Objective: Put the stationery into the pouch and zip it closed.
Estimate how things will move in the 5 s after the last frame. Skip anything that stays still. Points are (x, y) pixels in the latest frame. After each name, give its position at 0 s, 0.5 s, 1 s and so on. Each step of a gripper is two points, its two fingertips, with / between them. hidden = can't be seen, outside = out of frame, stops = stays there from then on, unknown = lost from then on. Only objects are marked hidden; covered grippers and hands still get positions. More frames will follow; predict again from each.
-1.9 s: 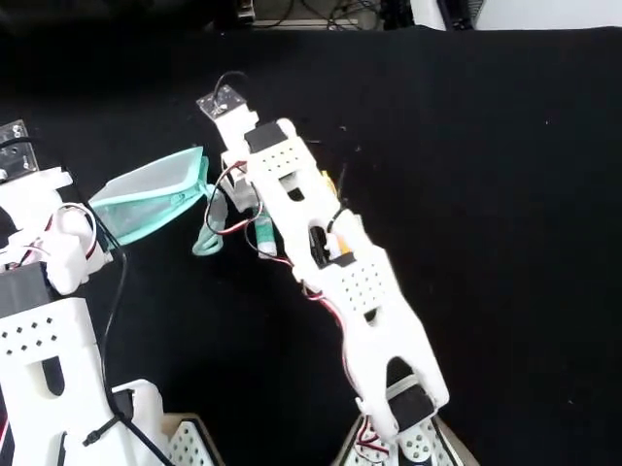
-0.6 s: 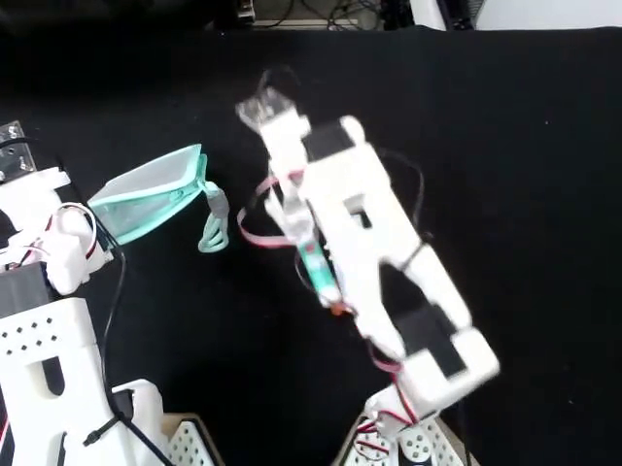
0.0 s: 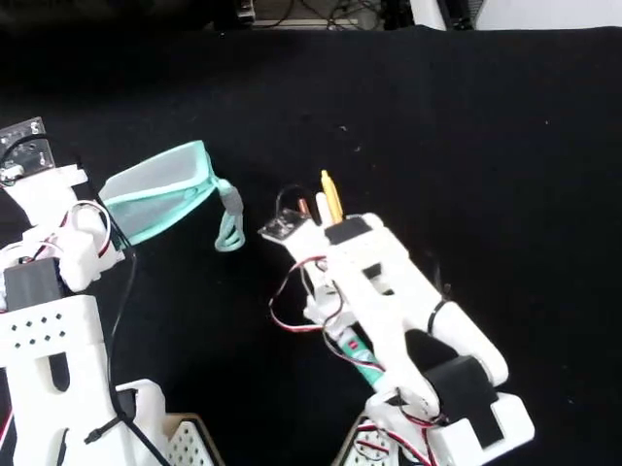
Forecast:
green and white glue stick: (362, 357) hidden hidden (413, 370) hidden (415, 367) (417, 351) (417, 347) (417, 349) (416, 351) (417, 354)
right gripper: (337, 344)/(354, 330) (353, 349)/(368, 334) (370, 357)/(384, 341) (387, 365)/(399, 348) (393, 366)/(403, 349) (393, 361)/(408, 345) (399, 323)/(425, 305) (400, 331)/(428, 312) (400, 338)/(427, 320) (400, 341)/(426, 325) (400, 346)/(424, 330)

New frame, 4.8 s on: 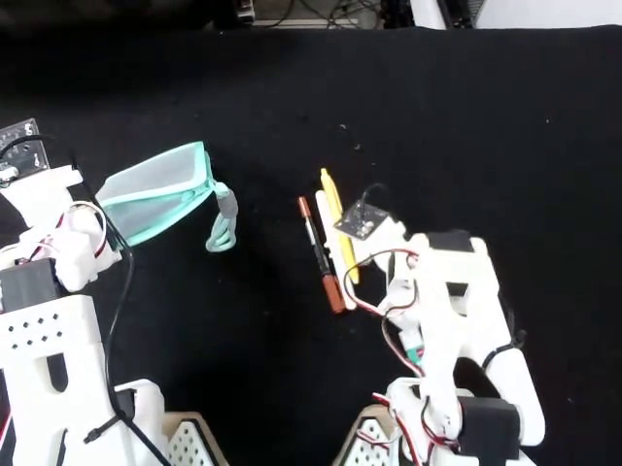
green and white glue stick: (416, 352) (418, 357) (417, 346) (416, 308) (414, 289) (411, 310) (410, 316) (412, 306) (415, 295) (417, 287) (418, 283)
right gripper: (400, 344)/(426, 327) (400, 349)/(422, 334) (400, 336)/(420, 323) (400, 296)/(421, 285) (398, 280)/(419, 269) (403, 273)/(433, 257) (409, 290)/(443, 276) (407, 288)/(438, 278) (403, 279)/(430, 273) (403, 274)/(427, 267) (402, 268)/(429, 259)

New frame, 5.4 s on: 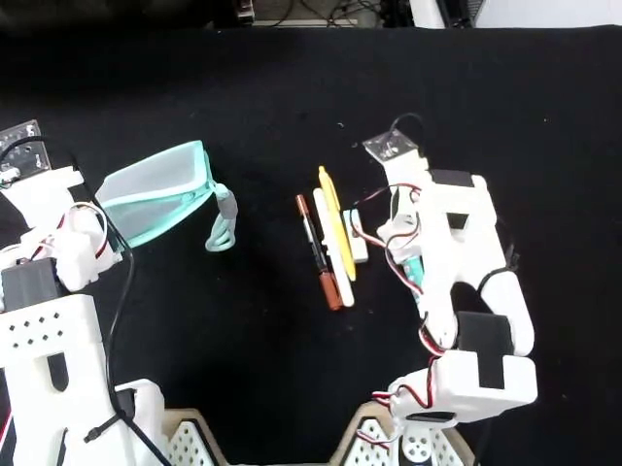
teal mesh zipper pouch: (153, 193) (153, 193) (153, 193) (153, 193) (153, 193) (159, 193) (190, 197) (215, 217) (233, 209) (225, 203) (225, 202)
green and white glue stick: (416, 278) (415, 283) (414, 286) (414, 282) (394, 244) (294, 178) (245, 205) (233, 195) (228, 188) (208, 182) (206, 185)
left gripper: (103, 223)/(107, 221) (103, 223)/(107, 221) (103, 223)/(107, 221) (103, 223)/(107, 221) (103, 223)/(107, 221) (110, 223)/(114, 221) (140, 222)/(144, 221) (156, 222)/(160, 221) (170, 209)/(174, 208) (163, 206)/(167, 205) (165, 207)/(168, 206)
right gripper: (400, 264)/(425, 254) (398, 267)/(419, 259) (397, 266)/(417, 259) (397, 262)/(418, 254) (375, 227)/(398, 216) (263, 164)/(291, 137) (213, 196)/(235, 165) (201, 185)/(224, 155) (192, 176)/(215, 146) (168, 172)/(189, 142) (167, 175)/(187, 146)

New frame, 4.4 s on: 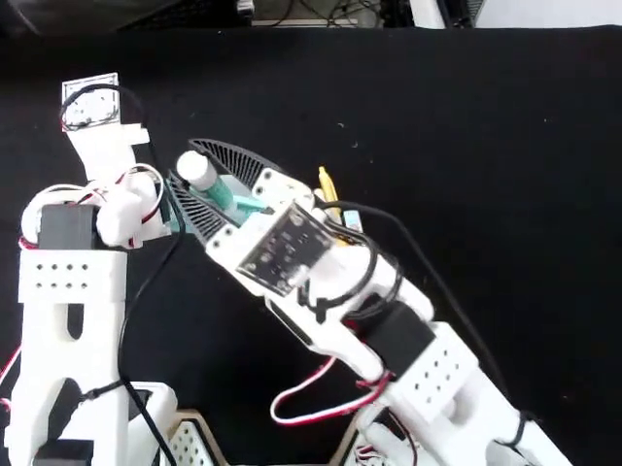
green and white glue stick: (208, 182) (207, 185) (205, 188) (208, 194) (228, 213) (196, 203) stops
right gripper: (168, 171)/(190, 141) (167, 175)/(188, 145) (167, 179)/(186, 150) (173, 187)/(191, 160) (207, 214)/(223, 190) (210, 183)/(244, 140) (321, 195)/(360, 179) (350, 221)/(380, 217) (345, 218)/(374, 215) (337, 224)/(365, 217) (346, 229)/(372, 222)

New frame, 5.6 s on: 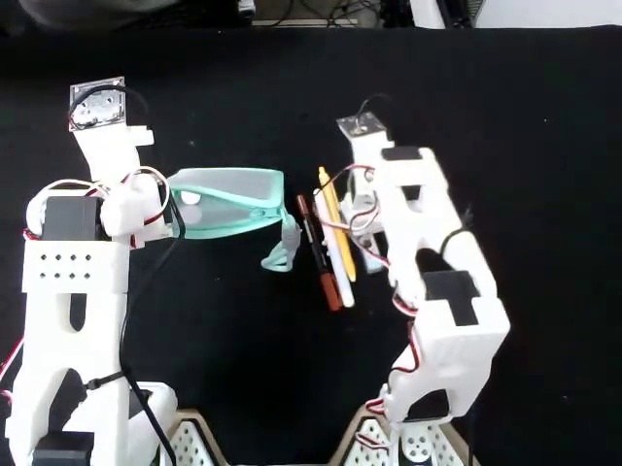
light blue and white eraser: (370, 248) (377, 250) (377, 247) (367, 216) (358, 185) (336, 153) (234, 152) (219, 181) (209, 197) (200, 214) (209, 192)
right gripper: (354, 236)/(377, 228) (366, 240)/(387, 237) (367, 234)/(385, 231) (357, 209)/(377, 204) (347, 183)/(369, 176) (319, 155)/(345, 142) (212, 155)/(240, 127) (198, 180)/(217, 157) (189, 198)/(207, 175) (181, 216)/(198, 192) (190, 191)/(206, 171)

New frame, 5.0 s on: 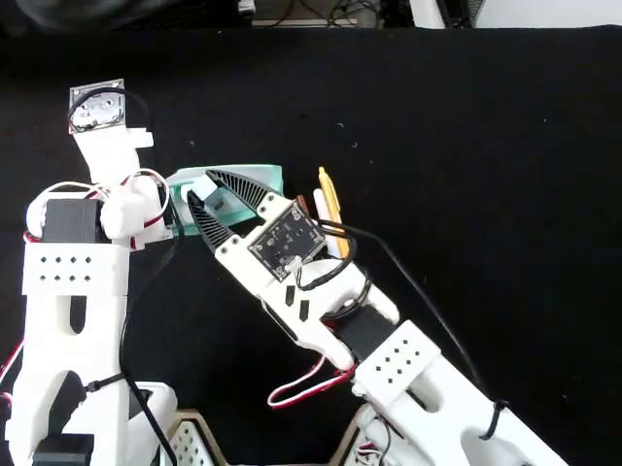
yellow pen: (337, 224) (337, 224) hidden (337, 224) (337, 224) hidden (382, 229) (408, 265) (410, 268) stops
right gripper: (190, 191)/(206, 171) (191, 241)/(217, 186) (244, 187)/(278, 142) (337, 169)/(382, 160) (311, 202)/(340, 191) (316, 201)/(335, 193) (370, 195)/(380, 192) (395, 247)/(404, 242) stops

